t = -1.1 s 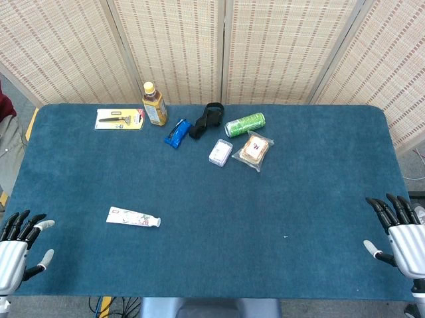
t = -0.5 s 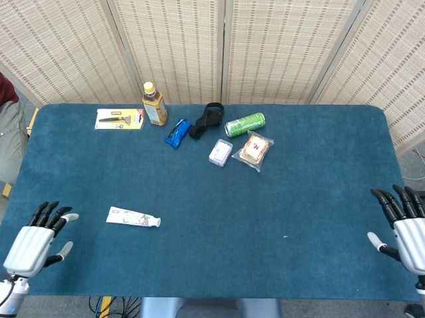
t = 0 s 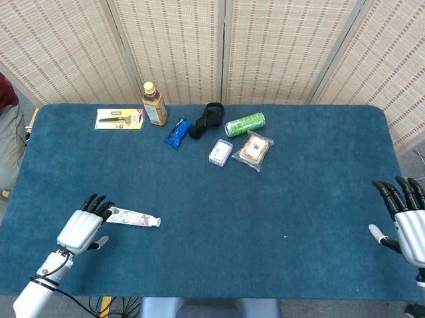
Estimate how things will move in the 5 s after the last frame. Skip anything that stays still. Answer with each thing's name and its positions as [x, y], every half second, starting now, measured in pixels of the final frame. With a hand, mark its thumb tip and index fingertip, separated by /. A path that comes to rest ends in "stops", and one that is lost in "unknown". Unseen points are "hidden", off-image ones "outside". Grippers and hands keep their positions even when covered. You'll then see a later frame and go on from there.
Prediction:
white toothpaste tube: [133, 217] [133, 217] [133, 217] [133, 217] [130, 215] [125, 211] [124, 205] [144, 205] [159, 207] [170, 209] [173, 209]
left robot hand: [106, 238]/[118, 211] [127, 234]/[136, 210] [137, 229]/[144, 210] [136, 227]/[142, 210] [134, 224]/[138, 209] [130, 218]/[134, 204] [127, 211]/[131, 199] [147, 211]/[152, 198] [162, 212]/[167, 200] [175, 214]/[179, 202] [179, 214]/[183, 202]
right robot hand: [371, 226]/[373, 182] [374, 226]/[377, 182] [380, 227]/[383, 183] [381, 228]/[384, 183] [380, 228]/[384, 184] [363, 230]/[361, 187] [319, 234]/[306, 195] [266, 239]/[243, 210] [231, 237]/[206, 214] [223, 233]/[199, 212] [219, 231]/[196, 211]

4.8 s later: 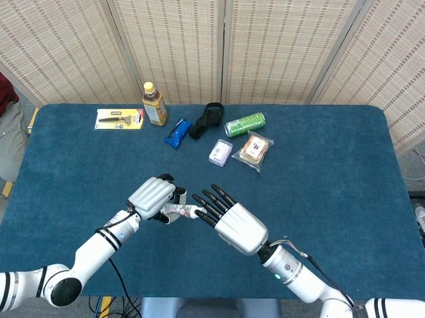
white toothpaste tube: [173, 209] [173, 208] [171, 205] [170, 205] [169, 204] [168, 206] [168, 210] [167, 215] [155, 210] [143, 205] [146, 203]
left robot hand: [179, 215]/[183, 203] [179, 213]/[183, 201] [176, 211]/[180, 199] [175, 210]/[178, 198] [174, 209]/[177, 197] [173, 210]/[175, 198] [174, 214]/[176, 202] [176, 218]/[178, 206] [164, 212]/[166, 201] [148, 208]/[150, 197] [133, 210]/[144, 191]
right robot hand: [220, 232]/[195, 212] [218, 230]/[196, 211] [221, 230]/[199, 210] [223, 229]/[201, 208] [223, 228]/[201, 206] [224, 226]/[204, 205] [223, 225]/[206, 205] [223, 224]/[204, 203] [234, 221]/[215, 199] [265, 216]/[247, 191] [296, 211]/[281, 183]

